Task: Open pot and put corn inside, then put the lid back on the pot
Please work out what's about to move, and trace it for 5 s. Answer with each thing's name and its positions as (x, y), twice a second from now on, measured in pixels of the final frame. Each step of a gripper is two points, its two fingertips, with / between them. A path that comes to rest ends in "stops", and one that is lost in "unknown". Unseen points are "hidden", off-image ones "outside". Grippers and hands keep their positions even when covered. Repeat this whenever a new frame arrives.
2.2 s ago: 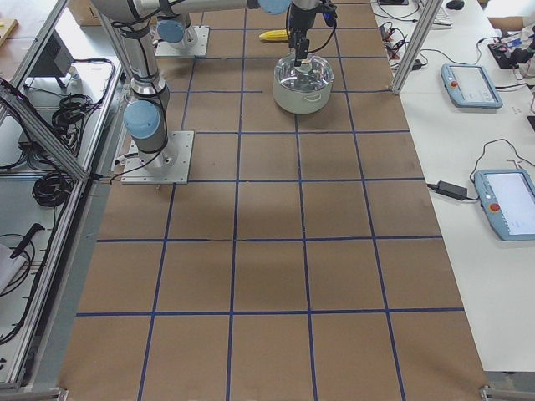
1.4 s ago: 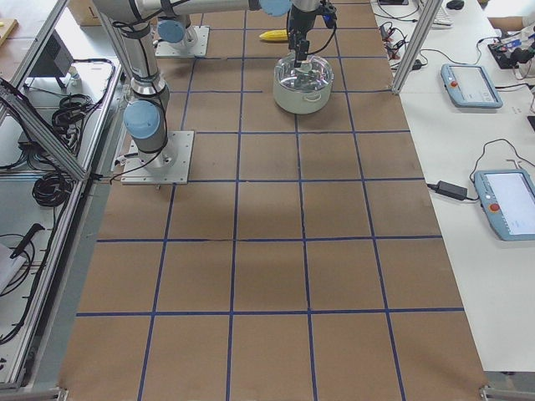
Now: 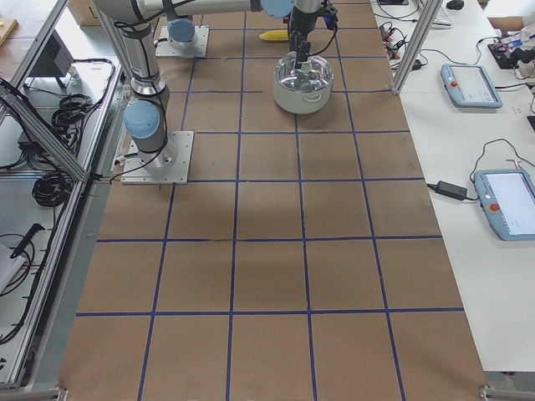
glass pot lid: (303, 72) (303, 72) (303, 72) (303, 72) (303, 72) (303, 72) (303, 72) (304, 70) (306, 66) (309, 62) (316, 68)
robot's left gripper: (285, 12)/(286, 22) (283, 22)/(285, 32) (284, 25)/(286, 35) (284, 26)/(286, 36) (286, 27)/(288, 36) (288, 31)/(288, 35) (290, 25)/(291, 27) (291, 4)/(291, 6) outside stops
robot's right gripper: (292, 51)/(297, 68) (294, 51)/(299, 68) (294, 54)/(298, 71) (296, 56)/(301, 73) (299, 51)/(304, 67) (298, 41)/(302, 57) (297, 41)/(301, 55) (306, 57)/(310, 69) (302, 62)/(305, 71) (302, 59)/(305, 66) (311, 48)/(314, 55)

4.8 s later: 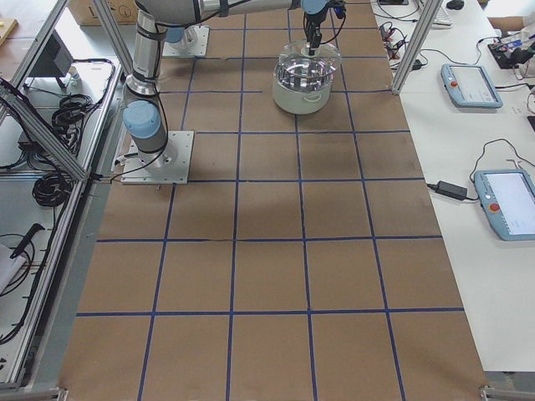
glass pot lid: (310, 58) (331, 89) (337, 110) (341, 128) (344, 140) (344, 140) (344, 140) (344, 139) (342, 128) (334, 86) (321, 59)
yellow corn cob: hidden (282, 6) (290, 25) (299, 46) (304, 58) hidden hidden hidden hidden (303, 84) (303, 84)
robot's left gripper: outside/(289, 0) (290, 4)/(291, 6) (295, 25)/(296, 27) (304, 52)/(305, 54) (313, 59)/(313, 61) (317, 62)/(318, 64) (319, 62)/(322, 69) (318, 54)/(324, 67) (321, 31)/(323, 43) outside/(318, 4) outside
robot's right gripper: (307, 49)/(309, 56) (327, 70)/(330, 79) (339, 111)/(342, 121) (343, 127)/(346, 137) (343, 128)/(347, 138) (344, 128)/(348, 138) (344, 127)/(348, 138) (343, 127)/(347, 138) (343, 114)/(347, 124) (332, 70)/(336, 79) (318, 43)/(321, 50)

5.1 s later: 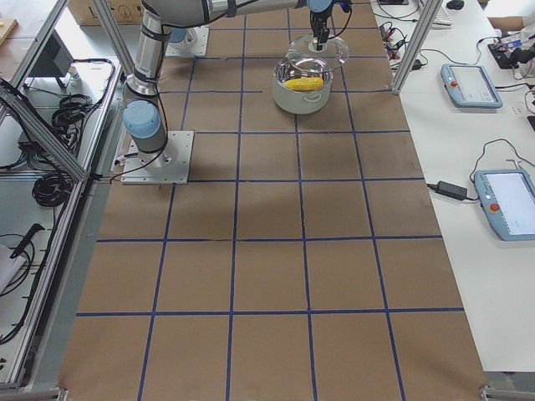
glass pot lid: (318, 53) (312, 59) (306, 65) (303, 69) stops
robot's left gripper: outside outside outside outside/(285, 1) stops
robot's right gripper: (315, 43)/(318, 50) (306, 56)/(309, 63) (303, 57)/(306, 64) (303, 59)/(306, 66) (302, 60)/(305, 67) (302, 60)/(305, 68) (303, 61)/(306, 68) (303, 61)/(306, 68) (304, 58)/(308, 68) (313, 60)/(318, 75) (306, 67)/(312, 84)

